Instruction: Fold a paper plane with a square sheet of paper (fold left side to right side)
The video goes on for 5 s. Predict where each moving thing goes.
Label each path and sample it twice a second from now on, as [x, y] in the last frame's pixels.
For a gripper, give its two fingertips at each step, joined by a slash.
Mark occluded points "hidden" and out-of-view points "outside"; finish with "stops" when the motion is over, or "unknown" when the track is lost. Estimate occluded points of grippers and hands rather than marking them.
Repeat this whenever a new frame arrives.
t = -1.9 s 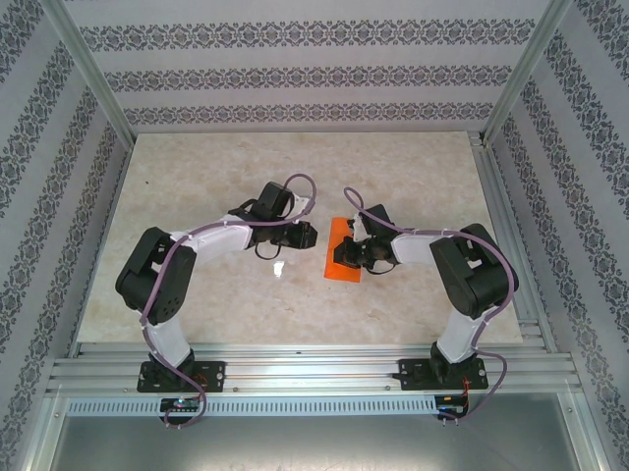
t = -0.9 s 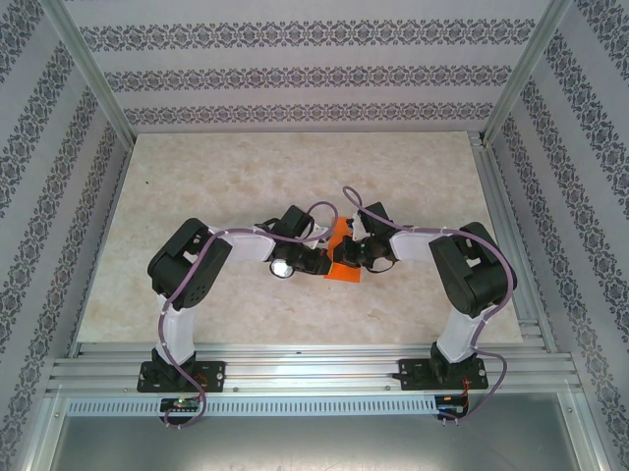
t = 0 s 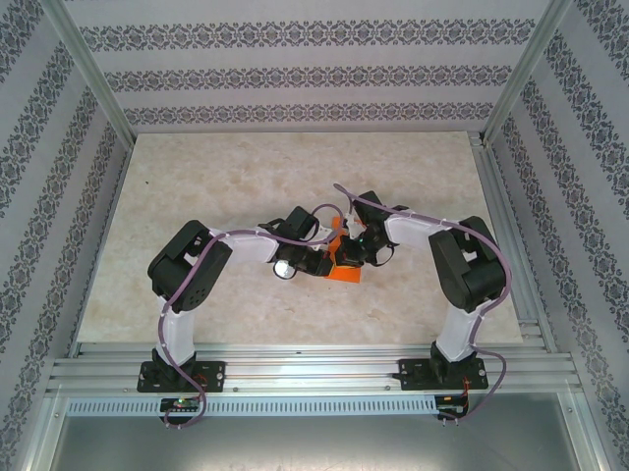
robot's left gripper: [330, 273]/[330, 273] [330, 272]/[330, 272] [331, 271]/[331, 271] [331, 271]/[331, 271] [331, 271]/[331, 271] [331, 270]/[331, 270] [340, 266]/[340, 266] [337, 270]/[337, 270] [328, 273]/[328, 273] [316, 277]/[316, 277] [327, 256]/[335, 257]
robot's right gripper: [337, 266]/[337, 266] [340, 266]/[340, 266] [354, 258]/[354, 258] [363, 252]/[364, 252] [361, 248]/[361, 248] [347, 263]/[347, 264] [348, 263]/[348, 263] [348, 263]/[348, 263] [348, 263]/[348, 263] [348, 261]/[350, 262] [358, 242]/[363, 244]

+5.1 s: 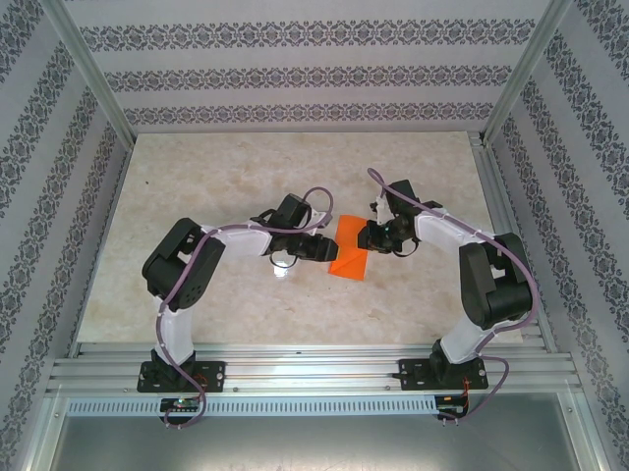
orange folded paper: [351, 247] [351, 247] [351, 247] [351, 247] [352, 241] [348, 212] [342, 193] [336, 193] [321, 213] [311, 238] [310, 245]
robot's left gripper: [329, 256]/[337, 256] [337, 250]/[342, 250] [336, 248]/[336, 248] [336, 247]/[336, 247] [320, 242]/[330, 240] [309, 218]/[320, 207] [329, 213]/[330, 207] [329, 211]/[329, 211] [317, 220]/[317, 220] [298, 249]/[298, 249] [311, 251]/[328, 268]
robot's right gripper: [358, 246]/[364, 247] [364, 252]/[372, 255] [362, 248]/[370, 254] [355, 242]/[360, 247] [356, 241]/[356, 241] [357, 204]/[357, 204] [348, 195]/[348, 195] [348, 196]/[348, 196] [392, 203]/[402, 208] [414, 217]/[425, 224] [416, 222]/[426, 228]

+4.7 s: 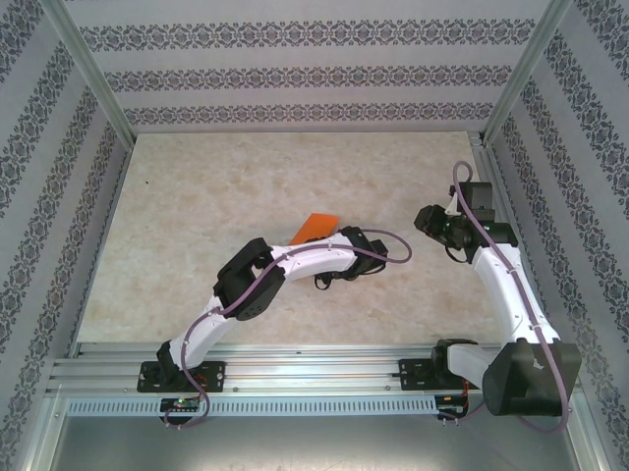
robot's left gripper: [301, 251]/[306, 261] [296, 227]/[322, 239] [267, 241]/[291, 234] [273, 247]/[297, 239] [278, 253]/[296, 246] [283, 255]/[298, 248] [289, 255]/[299, 249] [278, 265]/[296, 257] [284, 273]/[299, 263] [286, 271]/[298, 261] [288, 262]/[297, 255]
robot's right gripper: [419, 220]/[431, 227] [386, 222]/[395, 226] [326, 217]/[334, 220] [329, 228]/[336, 231] stops

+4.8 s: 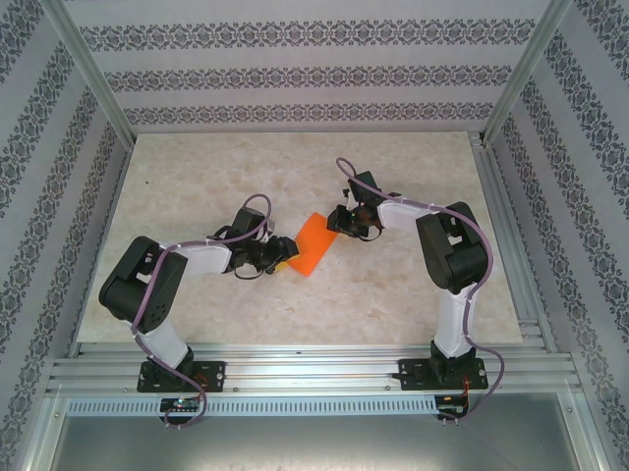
robot's left gripper: [289, 263]/[298, 255] [293, 258]/[297, 256] [304, 258]/[305, 258] [302, 256]/[302, 256] [302, 258]/[302, 258] [302, 255]/[304, 256] [285, 242]/[301, 246] [291, 225]/[298, 221] [312, 210]/[316, 207] [305, 204]/[311, 200] [299, 210]/[306, 207]
robot's right gripper: [329, 228]/[337, 231] [331, 227]/[339, 230] [326, 209]/[335, 220] [303, 224]/[312, 234] [300, 235]/[307, 241] [303, 244]/[303, 244] [305, 246]/[305, 246] [307, 248]/[308, 249] [307, 248]/[308, 248] [304, 257]/[305, 257] [306, 258]/[308, 259]

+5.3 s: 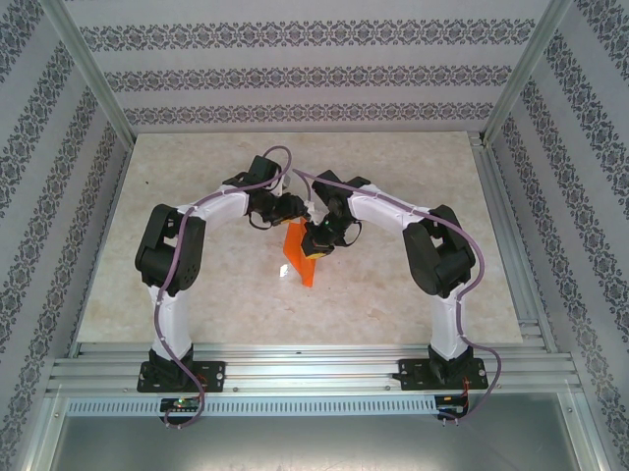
robot's left gripper: [292, 219]/[303, 215] [296, 222]/[300, 221] [295, 224]/[299, 223] [295, 225]/[298, 224] [294, 225]/[298, 224] [294, 227]/[297, 225] [294, 228]/[297, 227] [286, 227]/[296, 223] [294, 215]/[297, 214] [296, 225]/[299, 224] [296, 225]/[298, 224]
robot's right gripper: [305, 258]/[307, 258] [303, 258]/[307, 258] [304, 265]/[310, 265] [308, 266]/[309, 266] [300, 269]/[300, 269] [306, 264]/[306, 264] [310, 259]/[311, 259] stops

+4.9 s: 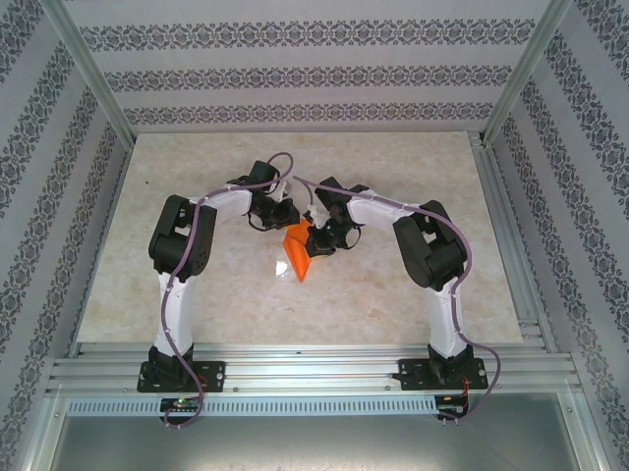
robot's left gripper: [296, 225]/[298, 224] [296, 225]/[299, 224] [296, 225]/[299, 224] [296, 225]/[299, 224] [296, 225]/[302, 223] [274, 213]/[285, 209] [284, 253]/[296, 248] [291, 252]/[300, 249] [299, 243]/[302, 241] [297, 249]/[300, 248] [292, 256]/[295, 254]

